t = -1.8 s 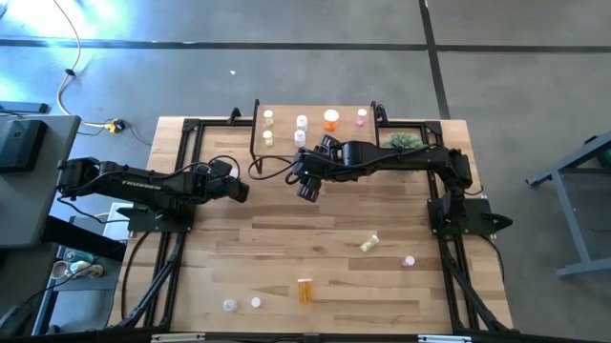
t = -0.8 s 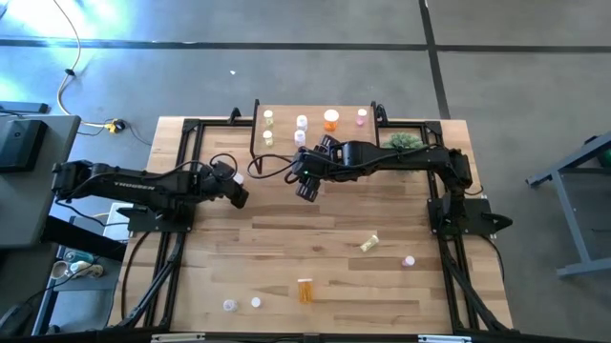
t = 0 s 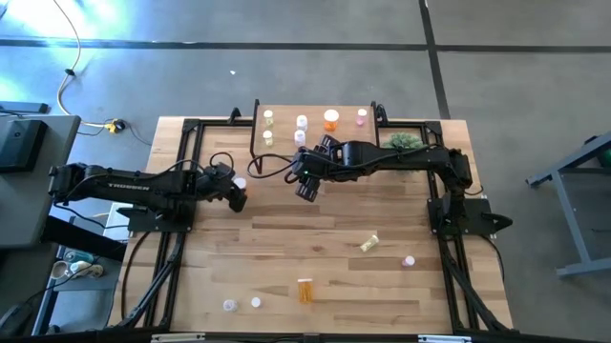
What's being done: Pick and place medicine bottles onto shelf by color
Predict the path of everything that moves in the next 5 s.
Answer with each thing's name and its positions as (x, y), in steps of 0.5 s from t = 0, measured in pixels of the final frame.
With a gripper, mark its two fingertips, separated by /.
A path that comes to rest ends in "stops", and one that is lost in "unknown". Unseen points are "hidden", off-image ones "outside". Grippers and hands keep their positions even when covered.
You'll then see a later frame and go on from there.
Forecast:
orange pill bottle with white cap: (243, 188) (248, 193) (253, 199) (258, 203) (261, 203) stops
robot's left gripper: (238, 184)/(245, 190) (240, 188)/(246, 195) (249, 194)/(254, 203) (256, 199)/(260, 208) (258, 198)/(261, 208) (259, 197)/(262, 207) (260, 196)/(262, 207) (260, 196)/(262, 207) (260, 196)/(262, 207) (260, 198)/(262, 209) (262, 201)/(263, 212)
robot's right gripper: (302, 173)/(309, 161) (302, 173)/(309, 161) (302, 177)/(308, 164) (293, 205)/(296, 191) (303, 198)/(304, 183) (297, 196)/(298, 181) (294, 204)/(293, 188) (328, 206)/(326, 192) (324, 223)/(323, 209) (300, 225)/(300, 210) (277, 221)/(278, 203)

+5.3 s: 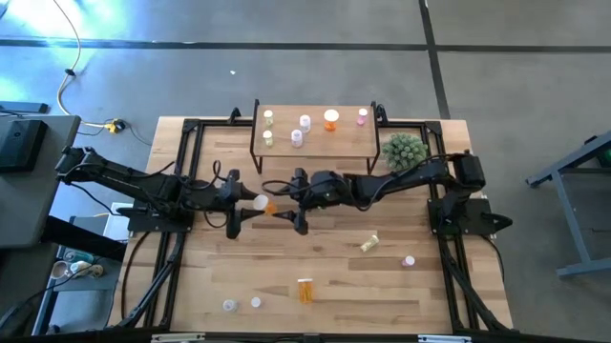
orange pill bottle with white cap: (264, 205) (267, 200) (267, 199) (268, 199) (268, 199) (269, 199) (271, 195) (274, 190) (293, 180) (313, 169) (322, 167)
robot's right gripper: (273, 215)/(274, 196) (271, 213)/(272, 195) (270, 209)/(271, 195) (269, 209)/(270, 196) (269, 207)/(270, 196) (270, 207)/(270, 197) (269, 205)/(270, 195) (274, 199)/(275, 189) (288, 185)/(290, 174) (315, 171)/(318, 159) (322, 185)/(326, 175)

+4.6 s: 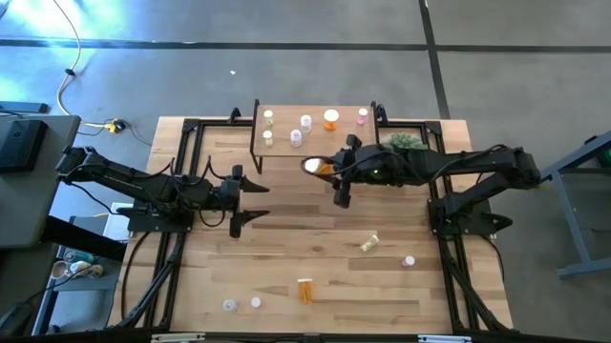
orange pill bottle with white cap: (318, 167) (323, 167) (327, 164) (327, 151) (327, 144) stops
robot's right gripper: (318, 175)/(321, 164) (321, 185)/(325, 175) (321, 170)/(327, 162) (318, 154)/(327, 148) (322, 148)/(330, 142) (322, 146)/(332, 140) (321, 147)/(333, 139) (321, 147)/(334, 139) (322, 147)/(335, 138) (323, 148)/(337, 140) (326, 151)/(340, 143)

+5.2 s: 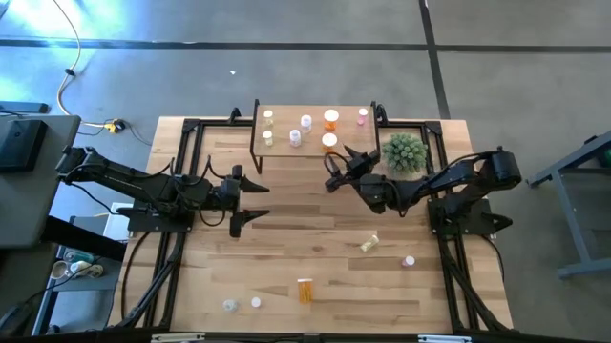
robot's left gripper: (270, 191)/(270, 211) (270, 191)/(270, 211) (270, 191)/(270, 211) (270, 191)/(270, 211) (270, 191)/(270, 211) (270, 191)/(270, 211) (270, 191)/(270, 211) (269, 191)/(270, 211) (263, 179)/(268, 198) (257, 162)/(265, 180) (255, 160)/(263, 177)
robot's right gripper: (329, 155)/(343, 147) (321, 174)/(329, 162) (323, 164)/(329, 152) (325, 158)/(332, 146) (320, 166)/(325, 154) (320, 158)/(327, 147) (322, 152)/(329, 141) (311, 162)/(317, 150) (306, 124)/(315, 109) (302, 100)/(312, 87) (308, 110)/(317, 97)

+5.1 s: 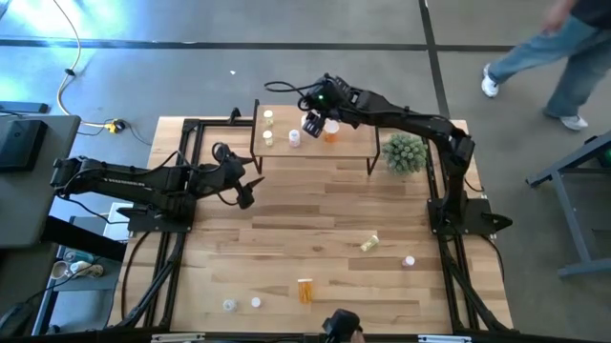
robot's left gripper: (255, 161)/(264, 177) (256, 161)/(264, 178) (256, 161)/(264, 178) (255, 161)/(264, 178) (255, 161)/(264, 178) (255, 161)/(263, 178) (255, 161)/(263, 178) (255, 161)/(263, 178) (258, 167)/(265, 185) (262, 182)/(266, 200) (258, 214)/(257, 233)
robot's right gripper: (309, 112)/(318, 98) (314, 116)/(322, 102) (312, 121)/(320, 108) (307, 122)/(314, 109) (302, 122)/(310, 108) (304, 115)/(312, 101) (314, 102)/(322, 87) (339, 123)/(348, 108) (358, 148)/(367, 133) (352, 177)/(360, 163) (332, 197)/(337, 183)

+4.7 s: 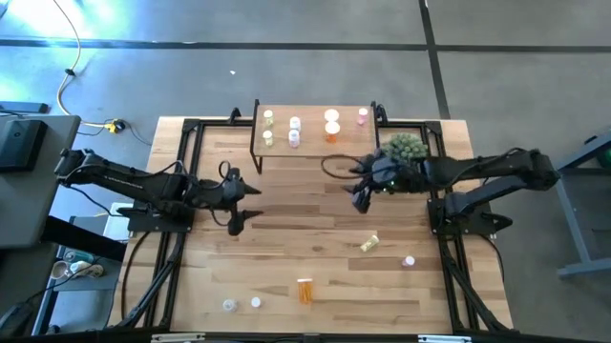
white medicine bottle: (230, 306) (230, 306) (230, 306) (230, 306) (230, 306) (230, 306) (230, 306) (230, 306) (230, 306) (232, 304) (241, 285)
robot's left gripper: (261, 194)/(263, 212) (256, 223)/(253, 242) (247, 247)/(240, 266) (242, 272)/(228, 293) (234, 271)/(222, 294) (232, 287)/(223, 309) (235, 293)/(228, 314) (236, 295)/(231, 316) (236, 298)/(233, 313) (237, 302)/(234, 312) (246, 284)/(244, 294)
robot's right gripper: (341, 186)/(348, 172) (330, 202)/(334, 188) (331, 215)/(333, 199) (331, 216)/(334, 201) (333, 222)/(336, 207) stops

